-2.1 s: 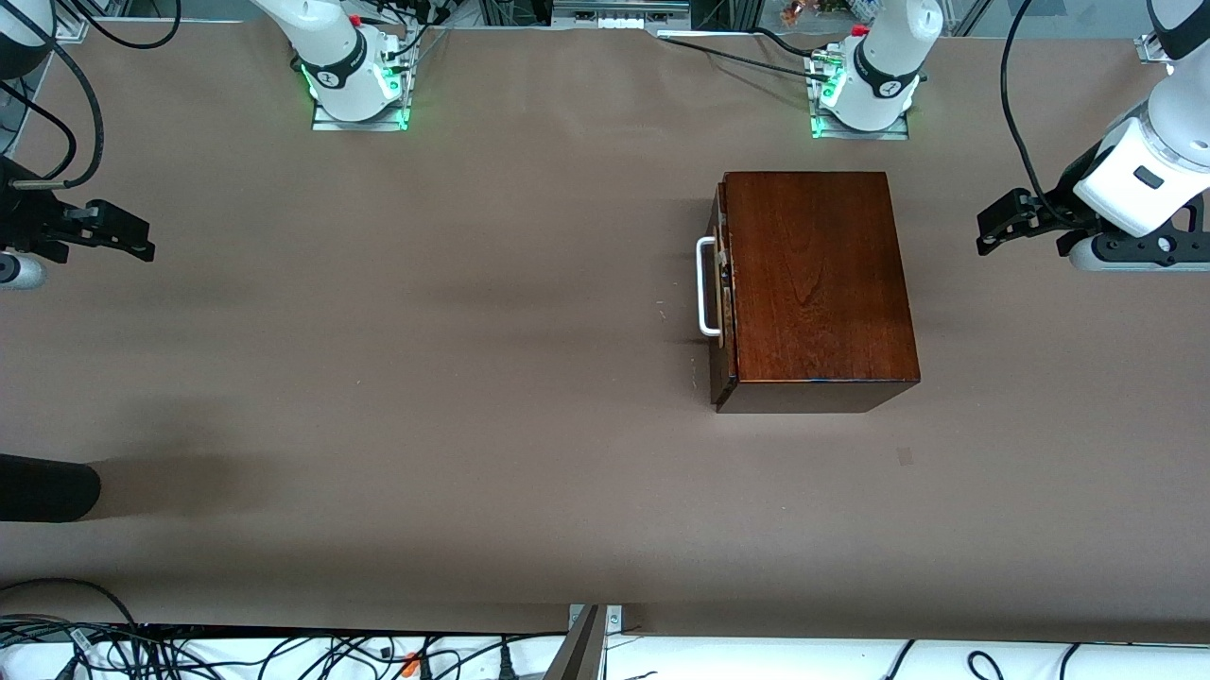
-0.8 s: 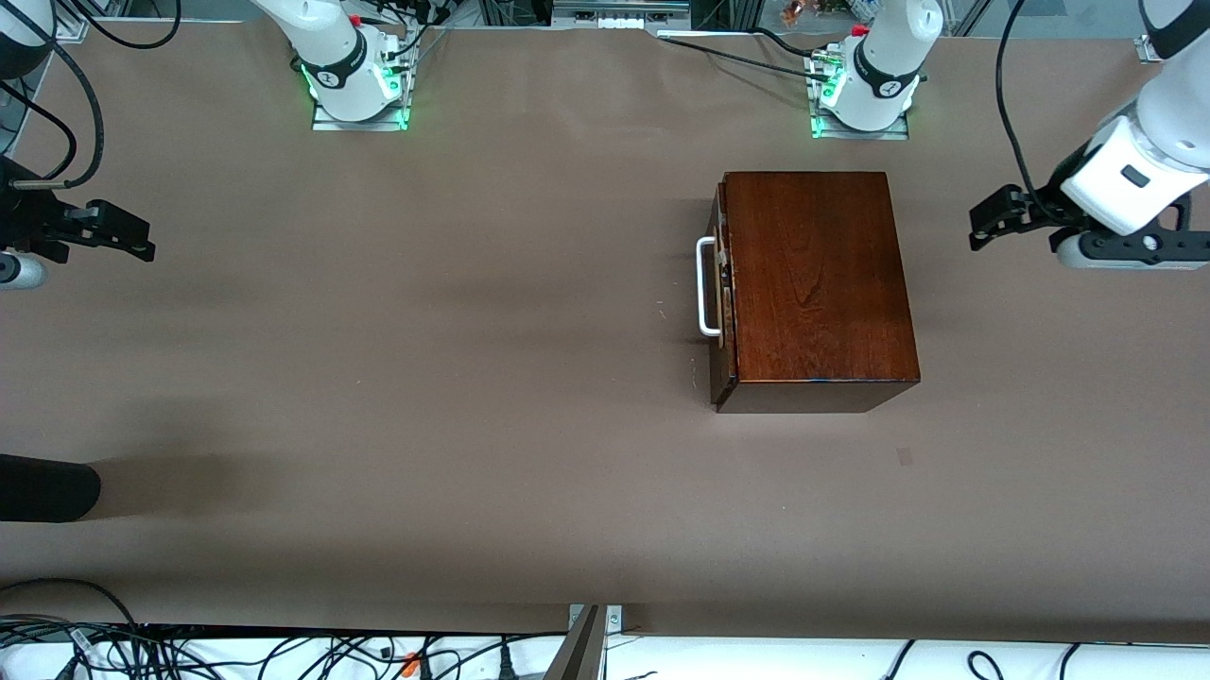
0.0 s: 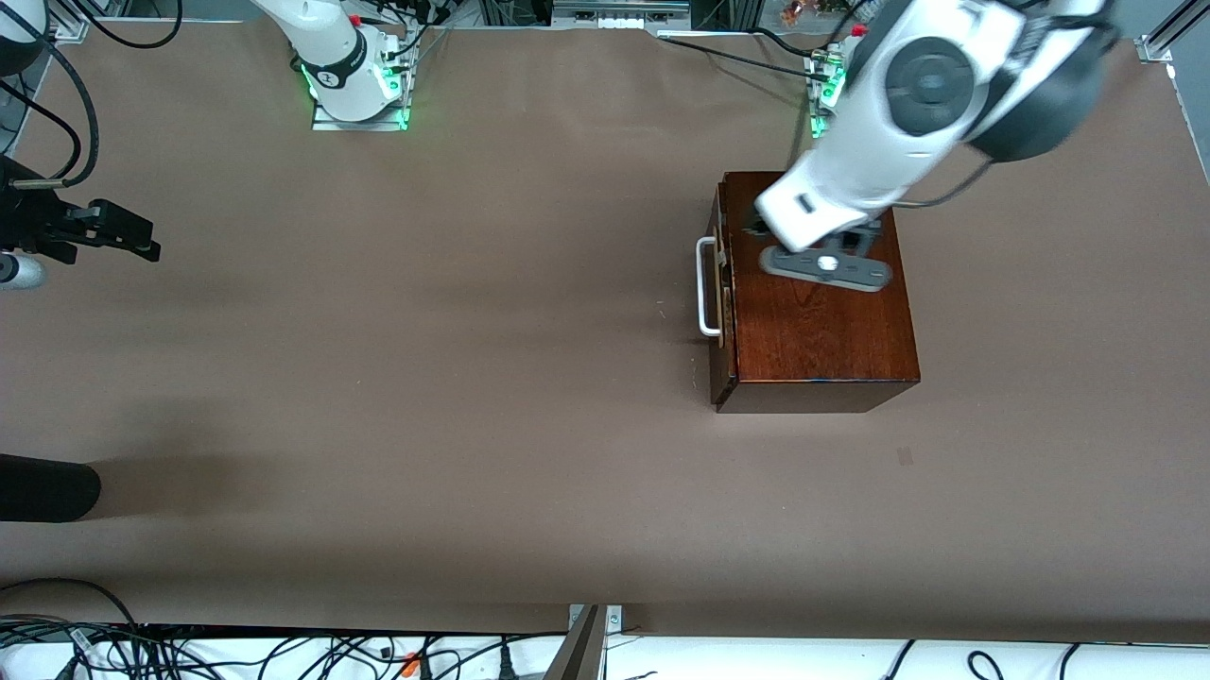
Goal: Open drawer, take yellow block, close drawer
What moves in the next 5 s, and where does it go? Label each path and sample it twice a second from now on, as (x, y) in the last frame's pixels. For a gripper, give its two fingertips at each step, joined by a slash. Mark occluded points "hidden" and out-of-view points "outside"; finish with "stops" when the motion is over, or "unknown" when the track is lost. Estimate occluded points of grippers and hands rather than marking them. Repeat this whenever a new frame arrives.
robot's left gripper: (759, 237)/(825, 249) (652, 253)/(712, 258) (635, 255)/(691, 255) (650, 255)/(704, 255) (654, 262)/(707, 261) (653, 267)/(706, 267) (656, 276)/(708, 274) (652, 280)/(702, 277) (648, 282)/(699, 278) (627, 279)/(679, 277) (614, 277)/(666, 276)

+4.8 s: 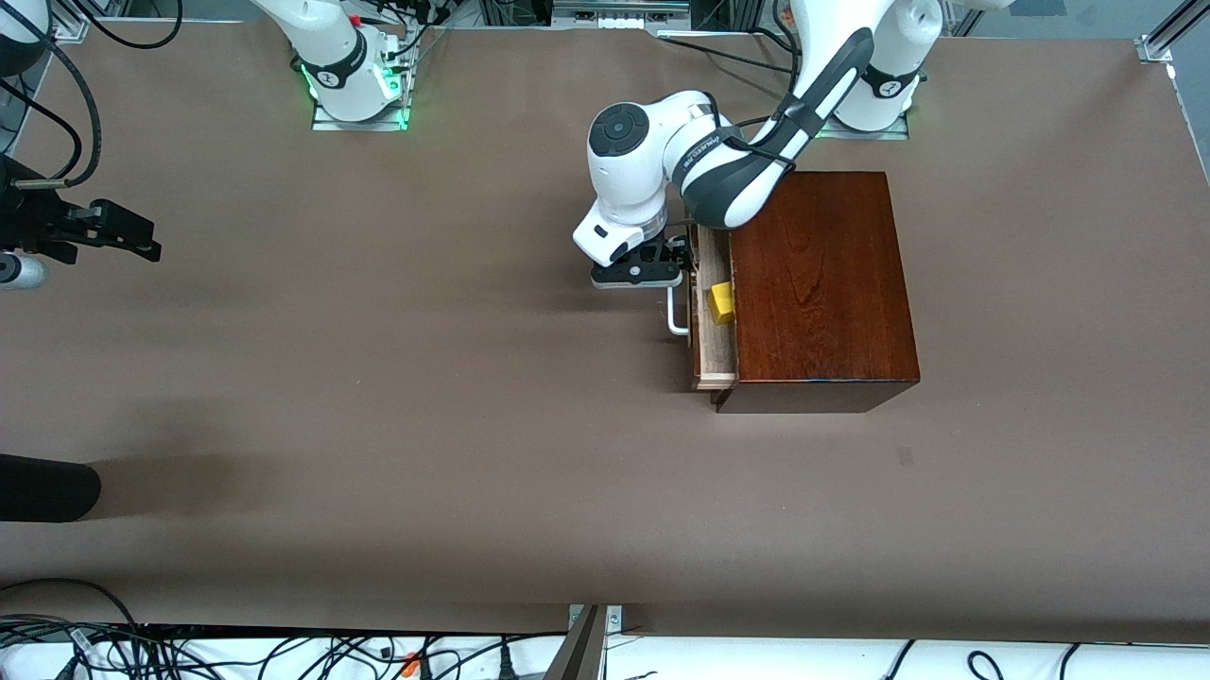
robot's left gripper: (619, 278)/(671, 276) (613, 277)/(665, 275) (611, 277)/(663, 275) (607, 275)/(659, 274) (606, 263)/(659, 261) (643, 259)/(703, 257) (744, 269)/(815, 269) (920, 261)/(997, 271) (1004, 233)/(1084, 235) stops
robot's right gripper: (77, 256)/(154, 254) (77, 256)/(154, 254) (77, 256)/(154, 254) (77, 256)/(154, 254) (77, 256)/(154, 254) (77, 256)/(154, 254) (127, 259)/(201, 251) (281, 245)/(353, 246) (470, 226)/(518, 261) (603, 236)/(620, 289) (677, 244)/(688, 298)

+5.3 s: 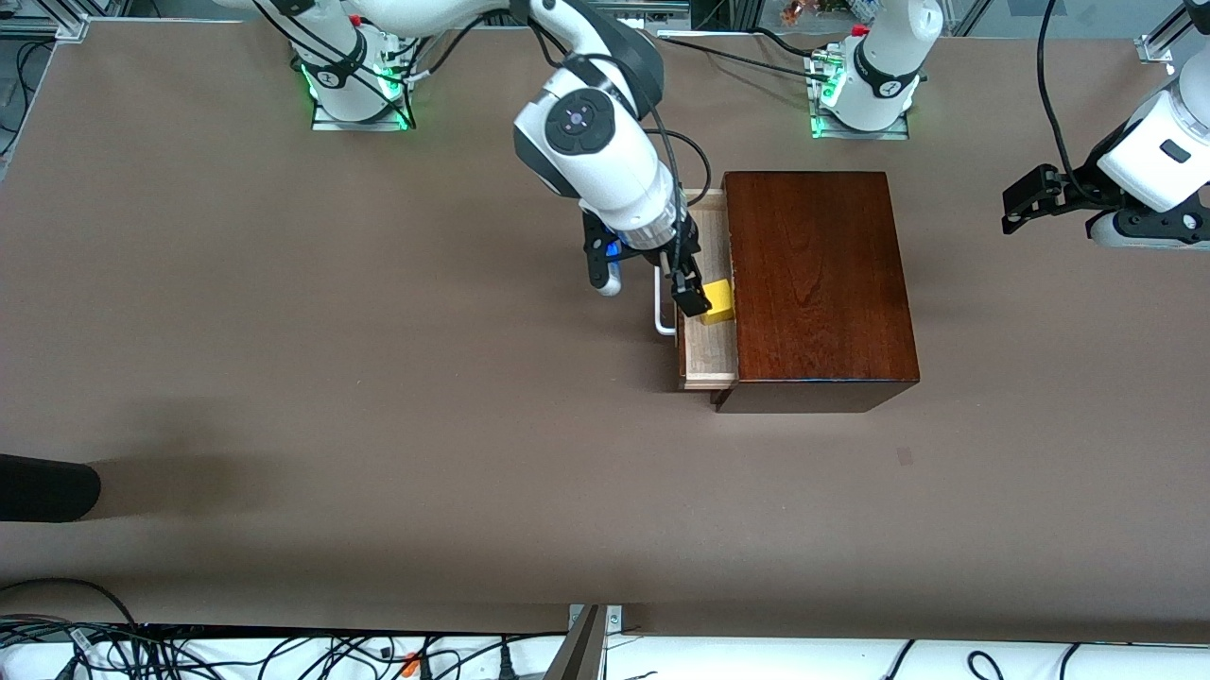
yellow block: (717, 300) (717, 300) (717, 300) (717, 300) (717, 300) (715, 292) (701, 289) (659, 270) (483, 249) (246, 272) (204, 311)
robot's left gripper: (1007, 227)/(1085, 230) (1005, 226)/(1083, 230) (997, 225)/(1075, 230) (996, 225)/(1074, 230) (986, 223)/(1064, 230) (993, 223)/(1073, 230) (1000, 224)/(1079, 230) (1001, 224)/(1081, 230) (988, 218)/(1065, 224) (846, 209)/(911, 235) (712, 185)/(752, 237)
robot's right gripper: (695, 255)/(705, 307) (698, 268)/(710, 318) (697, 274)/(709, 322) (709, 267)/(720, 315) (712, 272)/(722, 319) (714, 284)/(720, 312) (702, 283)/(708, 312) (664, 261)/(671, 295) (472, 235)/(497, 265) (226, 259)/(264, 273) (178, 306)/(216, 308)

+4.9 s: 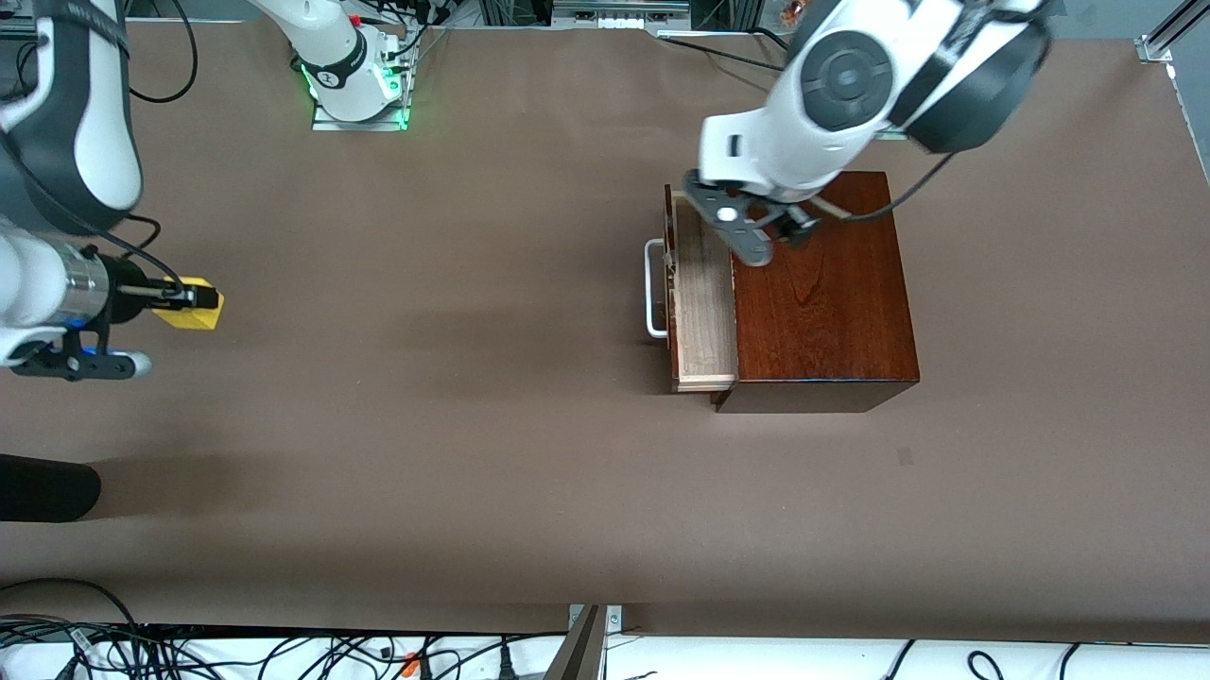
yellow block: (191, 304) (256, 336) (307, 338) (321, 335) stops
robot's left gripper: (733, 182)/(778, 230) (620, 190)/(639, 247) (605, 243)/(604, 295) (631, 251)/(623, 300) (662, 254)/(651, 304) (687, 262)/(677, 314) (693, 265)/(684, 316) (691, 262)/(685, 315) (710, 236)/(736, 292) (830, 241)/(886, 287) (986, 243)/(1063, 270)
robot's right gripper: (173, 295)/(212, 298) (242, 332)/(274, 332) (293, 333)/(321, 334) (307, 327)/(334, 328) (293, 333)/(340, 335) (245, 321)/(299, 321) (154, 264)/(221, 263) (101, 226)/(175, 227) (92, 224)/(165, 225) stops

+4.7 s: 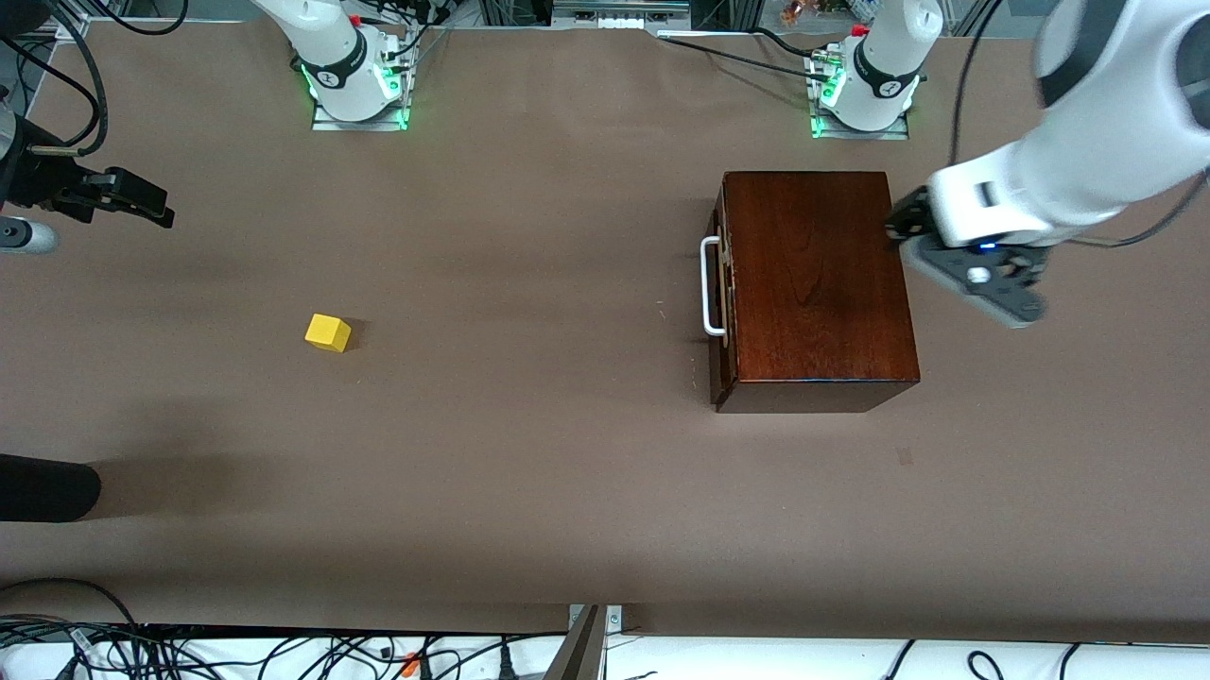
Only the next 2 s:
robot's left gripper: (889, 246)/(954, 287) (1006, 244)/(1085, 258) (1014, 237)/(1093, 241) (1005, 235)/(1082, 234) (1004, 236)/(1081, 234)

